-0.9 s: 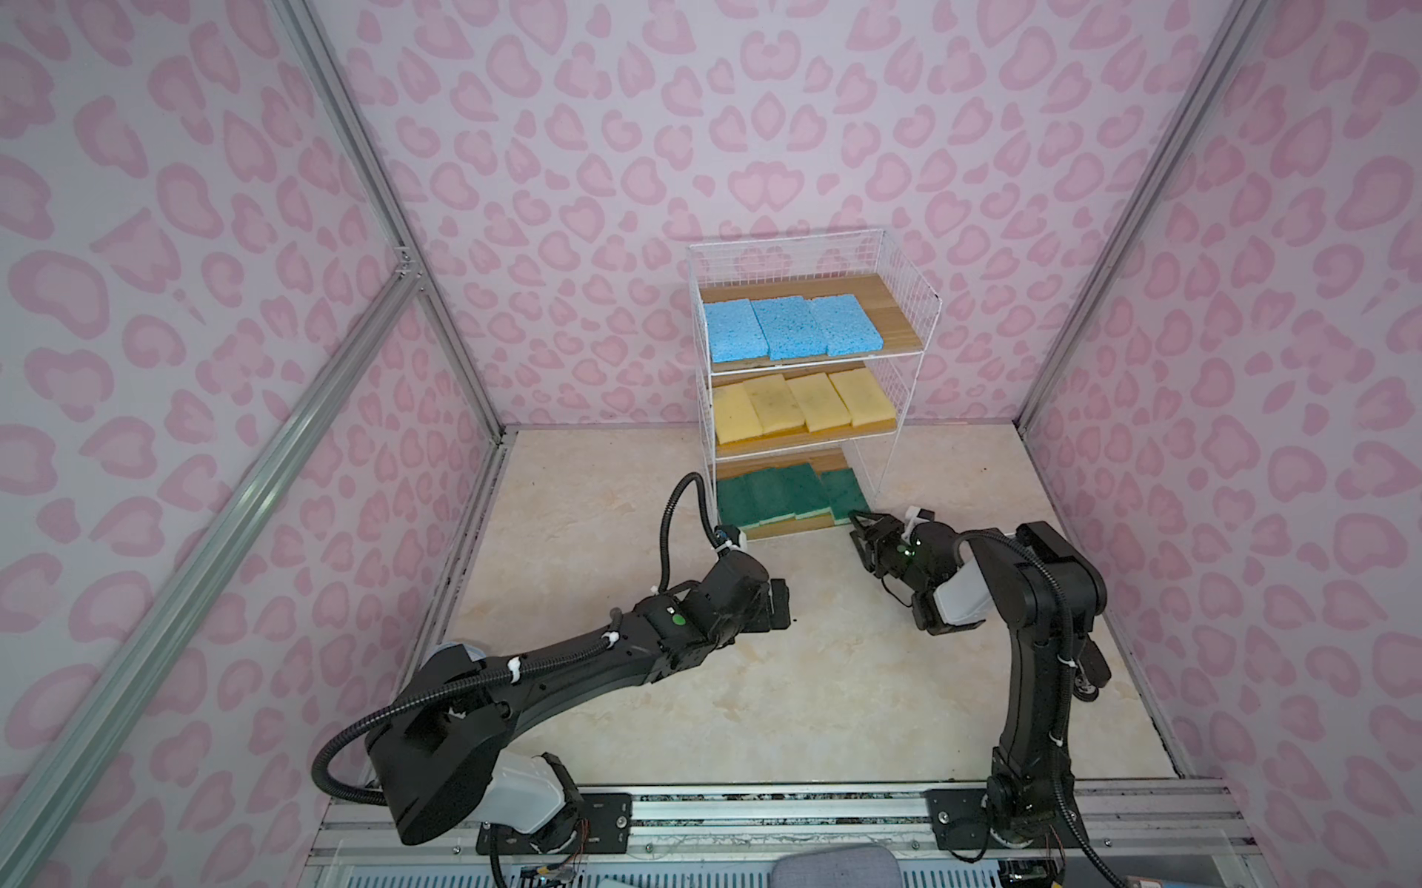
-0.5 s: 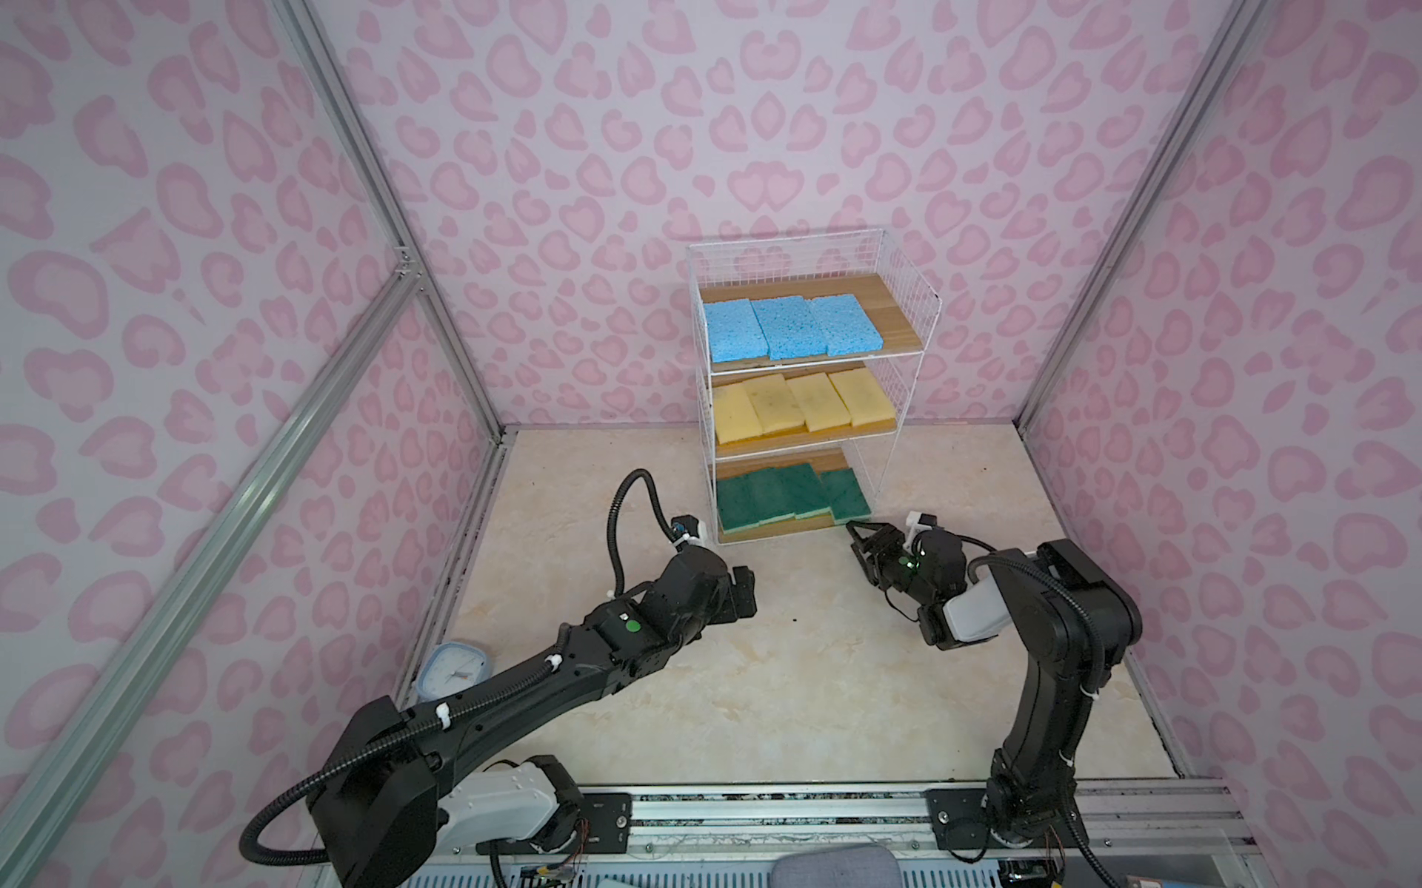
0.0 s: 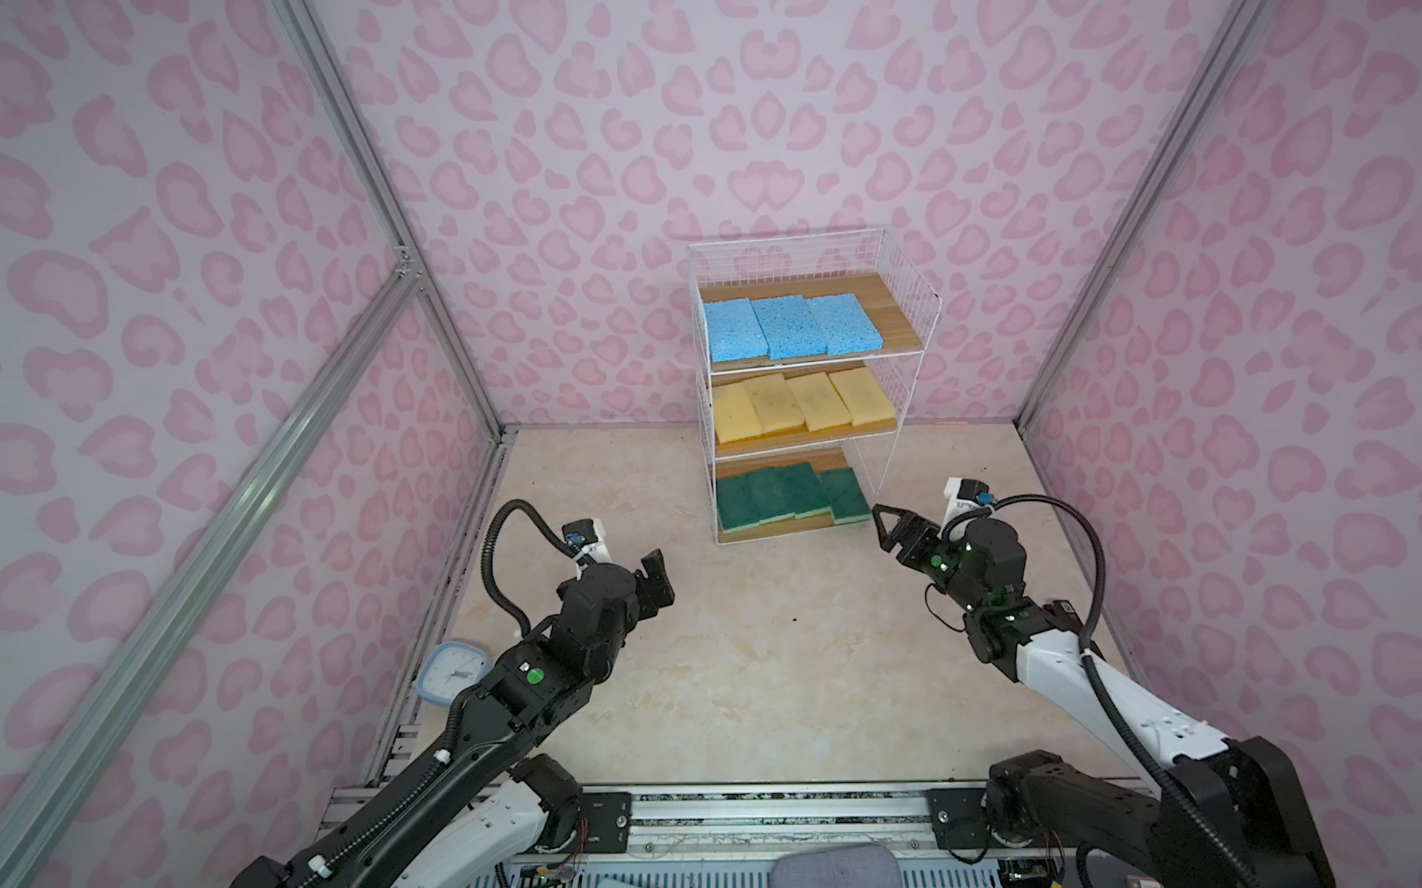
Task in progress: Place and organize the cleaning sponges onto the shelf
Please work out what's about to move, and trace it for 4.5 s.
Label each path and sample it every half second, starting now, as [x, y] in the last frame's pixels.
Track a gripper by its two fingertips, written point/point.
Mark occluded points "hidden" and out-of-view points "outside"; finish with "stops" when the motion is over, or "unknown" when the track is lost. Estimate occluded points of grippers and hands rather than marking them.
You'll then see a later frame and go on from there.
robot's left gripper: [602, 569]/[660, 554] [556, 554]/[616, 542] [548, 546]/[602, 536] [534, 556]/[587, 544] [540, 556]/[589, 547] [528, 552]/[583, 538] stops
robot's right gripper: [875, 509]/[907, 524] [938, 532]/[996, 548] [956, 556]/[1016, 571] [957, 550]/[1017, 565] [933, 552]/[994, 557] [949, 532]/[1008, 543] stops

